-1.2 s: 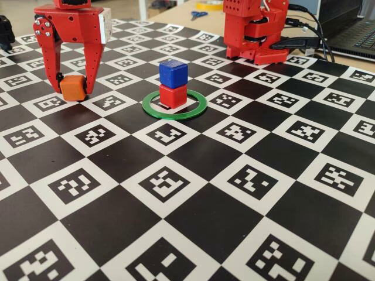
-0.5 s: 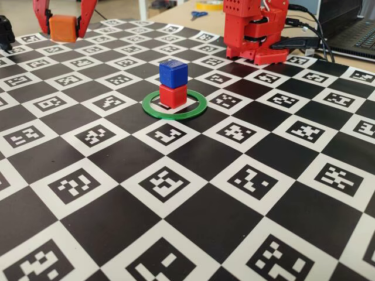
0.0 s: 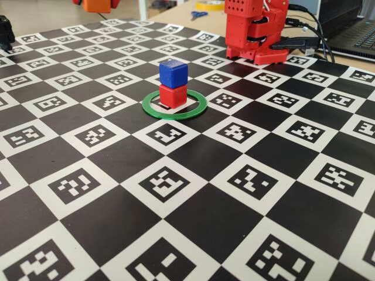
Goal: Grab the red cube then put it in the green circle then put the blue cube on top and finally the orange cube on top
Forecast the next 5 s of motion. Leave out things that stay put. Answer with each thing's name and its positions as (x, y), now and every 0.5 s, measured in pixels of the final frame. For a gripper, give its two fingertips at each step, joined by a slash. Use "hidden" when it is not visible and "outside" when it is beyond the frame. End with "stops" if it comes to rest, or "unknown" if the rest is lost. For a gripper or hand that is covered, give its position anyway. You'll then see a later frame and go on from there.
orange cube: (97, 1) (128, 5) (159, 9) (168, 31) (173, 45) (174, 50) (174, 51) (174, 49) (172, 50) (169, 51) (168, 52)
red robot gripper: (78, 5)/(114, 8) (111, 11)/(144, 10) (144, 18)/(174, 13) (153, 40)/(180, 33) (159, 56)/(184, 46) (160, 60)/(186, 51) (159, 61)/(185, 52) (157, 57)/(186, 49) (149, 45)/(188, 43) (141, 33)/(191, 37) (144, 26)/(192, 32)

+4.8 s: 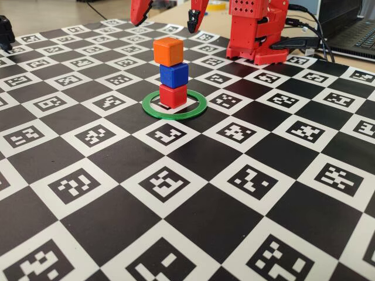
red robot gripper: (136, 26)/(192, 33) (155, 27)/(193, 32) (175, 28)/(193, 30) (191, 31)/(193, 31) (193, 41)/(192, 41) (194, 48)/(192, 48) (195, 53)/(192, 52) (197, 64)/(194, 64) (200, 68)/(197, 68) (205, 70)/(202, 70) (205, 70)/(202, 70)

